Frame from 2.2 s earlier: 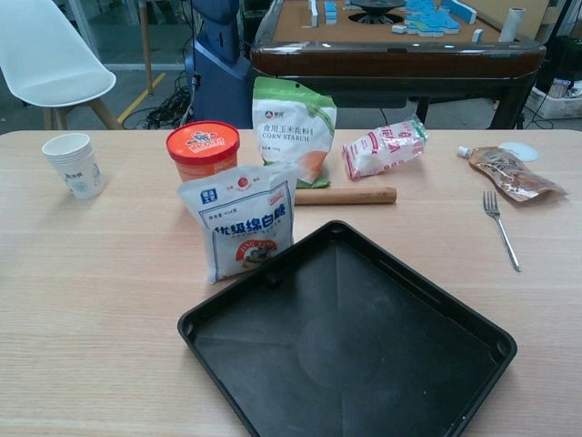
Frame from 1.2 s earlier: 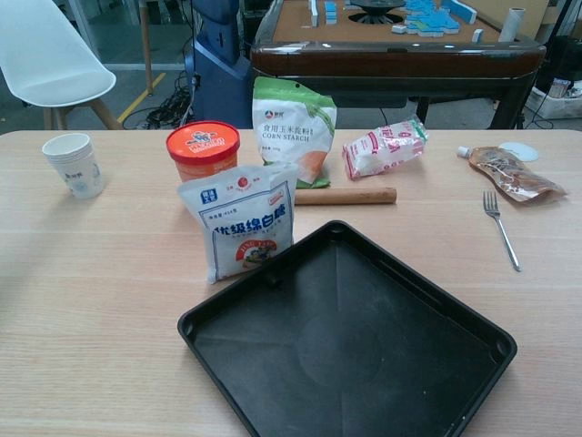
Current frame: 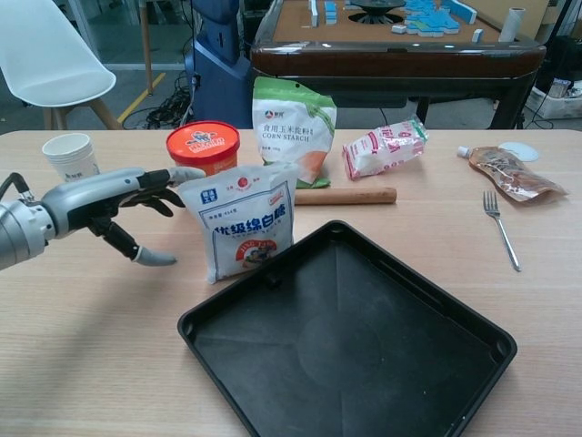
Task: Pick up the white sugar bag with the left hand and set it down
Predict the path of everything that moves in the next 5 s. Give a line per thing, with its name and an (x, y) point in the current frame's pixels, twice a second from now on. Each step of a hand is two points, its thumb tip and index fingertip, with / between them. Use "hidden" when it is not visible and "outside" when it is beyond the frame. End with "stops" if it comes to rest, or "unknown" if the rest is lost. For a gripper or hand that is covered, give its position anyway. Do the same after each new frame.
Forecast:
white sugar bag: (246, 221) (246, 221) (246, 221) (248, 224) (246, 212) (239, 192) (236, 182) (232, 200) (217, 228) (204, 243) (193, 250)
left robot hand: (175, 260)/(206, 176) (216, 259)/(241, 179) (237, 256)/(256, 186) (254, 260)/(260, 208) (251, 241)/(256, 192) (235, 218)/(249, 168) (219, 207)/(248, 160) (210, 219)/(249, 185) (196, 234)/(242, 215) (187, 246)/(234, 235) (179, 253)/(226, 246)

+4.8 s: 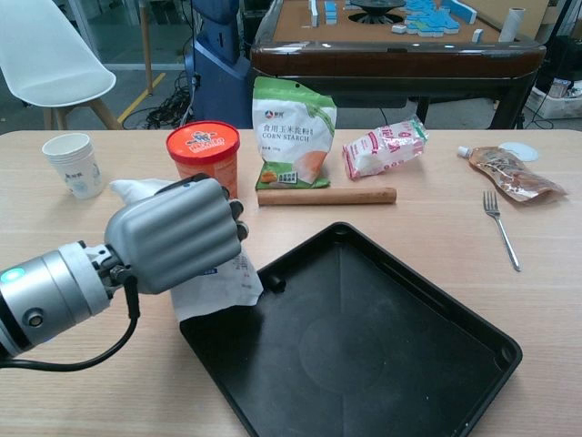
white sugar bag: (195, 249) (189, 250) (219, 243) (223, 219) (225, 201) (224, 211) (222, 217) (226, 230) (229, 235) stops
left robot hand: (181, 252)/(228, 245) (176, 253)/(222, 247) (202, 251)/(242, 229) (214, 240)/(236, 198) (221, 229)/(236, 179) (225, 237)/(233, 188) (222, 240)/(232, 192) (225, 248)/(237, 195) (215, 253)/(242, 183) (211, 230)/(245, 151) (180, 172)/(214, 87)

